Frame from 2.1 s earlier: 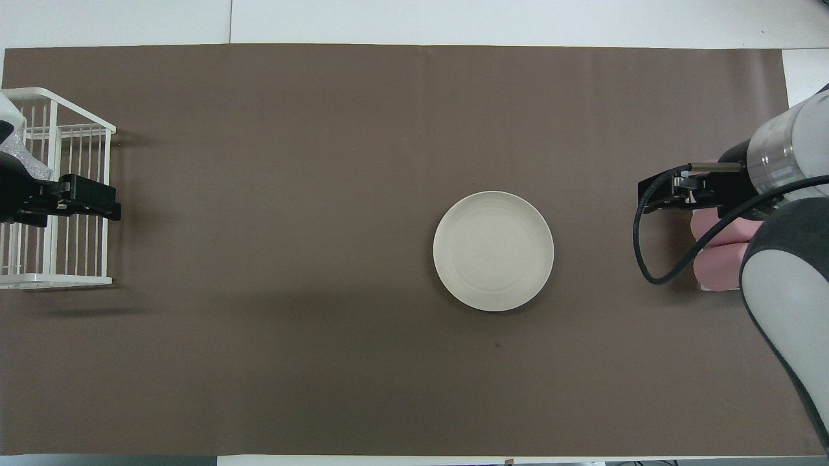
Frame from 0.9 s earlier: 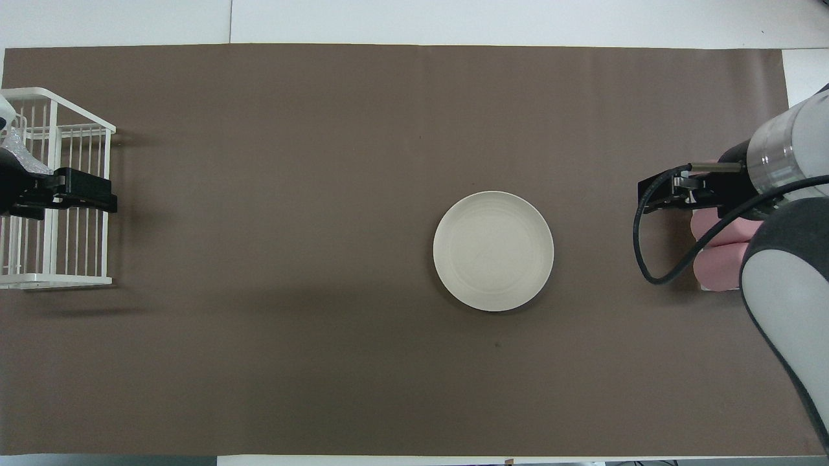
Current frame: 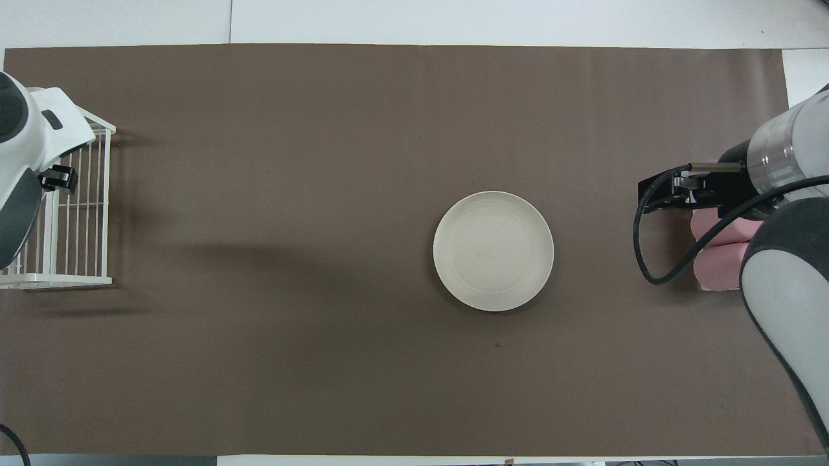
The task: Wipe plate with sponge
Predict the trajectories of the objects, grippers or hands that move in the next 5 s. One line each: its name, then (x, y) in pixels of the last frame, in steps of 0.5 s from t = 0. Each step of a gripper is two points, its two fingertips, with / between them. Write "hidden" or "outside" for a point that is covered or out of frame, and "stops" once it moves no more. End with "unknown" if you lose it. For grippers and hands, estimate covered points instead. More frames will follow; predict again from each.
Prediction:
silver mesh sponge: hidden hidden hidden hidden hidden hidden hidden (50, 177) (95, 168) (160, 156) (219, 170)
robot's left gripper: (45, 176)/outside (61, 173)/outside (62, 175)/outside (46, 173)/outside (41, 172)/(3, 172) (24, 171)/(22, 171) (8, 166)/(6, 166) (13, 153)/(10, 154) (97, 155)/(95, 156) (146, 135)/(145, 137) (191, 140)/(191, 142)
robot's right gripper: (717, 208)/(645, 204) (717, 208)/(645, 204) (717, 208)/(645, 204) (717, 208)/(645, 204) (716, 208)/(645, 205) (716, 208)/(645, 205) (716, 208)/(644, 205) (701, 217)/(631, 203) (685, 240)/(622, 206) (666, 265)/(616, 209) (639, 265)/(601, 201)

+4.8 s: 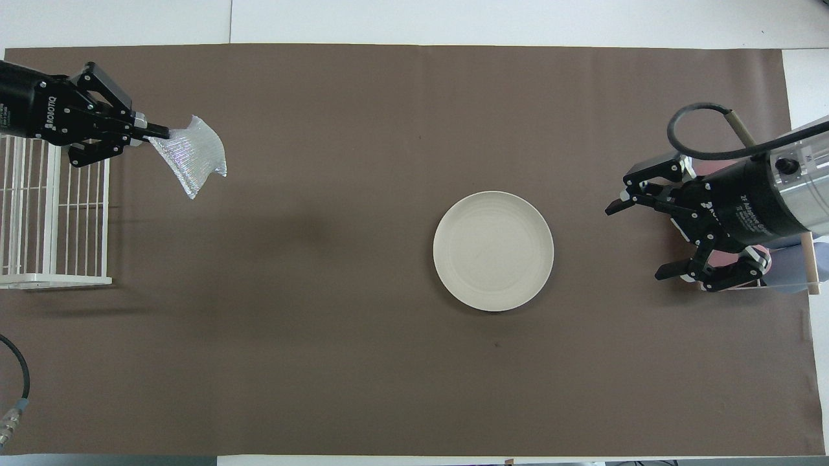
silver mesh sponge: (192, 155) (265, 196) (298, 252) (328, 274) (342, 284) (346, 288) (347, 287) (349, 286) (371, 285) (448, 252) (456, 262)
robot's left gripper: (175, 138)/(175, 139) (231, 175)/(231, 177) (276, 246)/(276, 248) (291, 248)/(291, 249) (324, 264)/(324, 265) (325, 262)/(325, 263) (332, 261)/(332, 263) (342, 245)/(344, 271) (339, 239)/(337, 285) (328, 243)/(318, 281) (309, 231)/(289, 262)
robot's right gripper: (655, 269)/(611, 209) (591, 269)/(558, 205) (476, 277)/(443, 214) (400, 317)/(370, 254) (376, 306)/(352, 243) (374, 302)/(353, 244) (369, 274)/(364, 264) (373, 269)/(370, 263) (418, 261)/(415, 256) (471, 235)/(468, 231) (470, 247)/(468, 244)

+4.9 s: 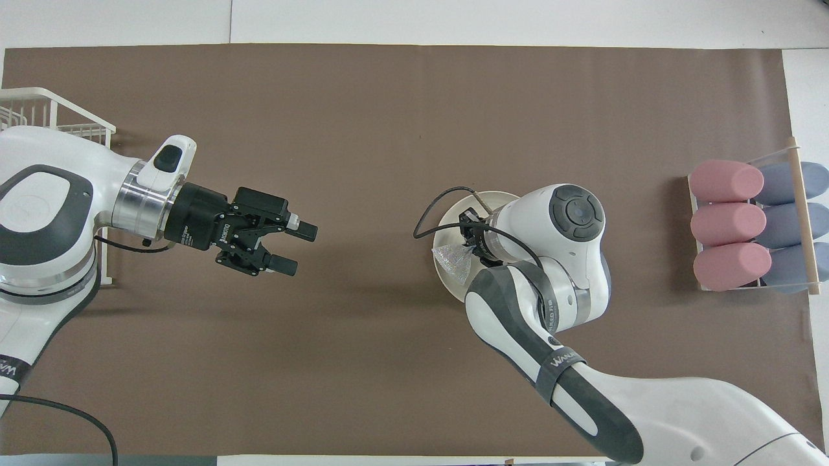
silver mesh sponge: (453, 263) (475, 252) (457, 259) (463, 256) (490, 246) (477, 253) (445, 266) (424, 249) (391, 235) (355, 236) (352, 238)
robot's left gripper: (311, 233)/(292, 265) (286, 223)/(257, 247) (258, 222)/(220, 238) (226, 210)/(180, 221) (205, 203)/(160, 217) (205, 202)/(160, 216) (205, 202)/(160, 215) (206, 202)/(162, 216) (240, 213)/(216, 231) (295, 233)/(288, 245) (355, 242)/(344, 250)
robot's right gripper: (469, 248)/(466, 244) (502, 232)/(499, 228) (478, 243)/(475, 239) (478, 243)/(475, 239) (511, 228)/(508, 224) (467, 255)/(464, 251) (467, 254)/(464, 250) (445, 234)/(443, 229) (400, 225)/(399, 219) (381, 230)/(379, 224) (381, 230)/(380, 224)

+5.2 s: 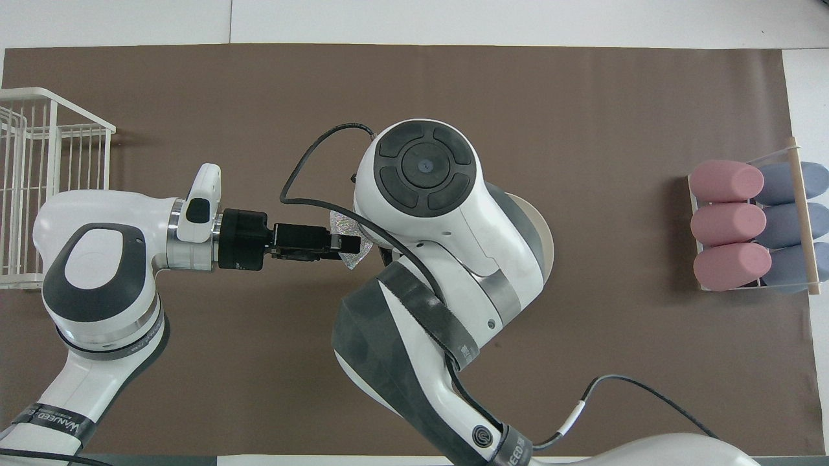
silver mesh sponge: (352, 238) (353, 238) (354, 234) (354, 230) (349, 227) (319, 212) (262, 220) hidden hidden hidden hidden
robot's left gripper: (361, 243)/(350, 250) (362, 238)/(359, 240) (361, 237)/(360, 238) (358, 235)/(358, 235) (335, 239)/(334, 240) (305, 221)/(303, 222) (251, 235)/(247, 235) (169, 247)/(164, 247) (88, 229)/(84, 229) (28, 185)/(23, 184) (11, 169)/(7, 168)
robot's right gripper: (382, 230)/(380, 224) (383, 228)/(382, 221) (383, 227)/(381, 221) (424, 235)/(401, 186) (565, 209)/(510, 168) (677, 231)/(607, 212) (751, 210)/(681, 209) (751, 208)/(681, 210) (779, 211)/(709, 210) (793, 212)/(723, 209) (810, 199)/(740, 200)

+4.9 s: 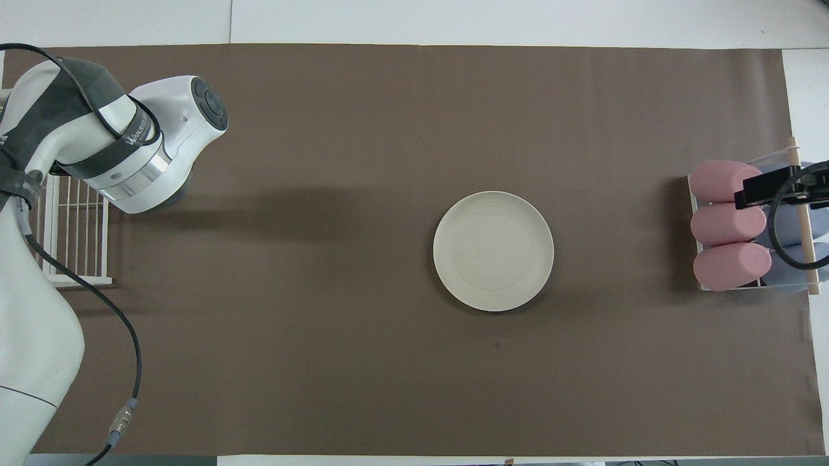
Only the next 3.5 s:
robot's left gripper: (8, 167)/(3, 166) (29, 176)/(24, 175) (35, 175)/(18, 171) (64, 177)/outside (78, 172)/(9, 163) (84, 159)/(5, 169) (48, 172)/outside (91, 211)/(21, 226)

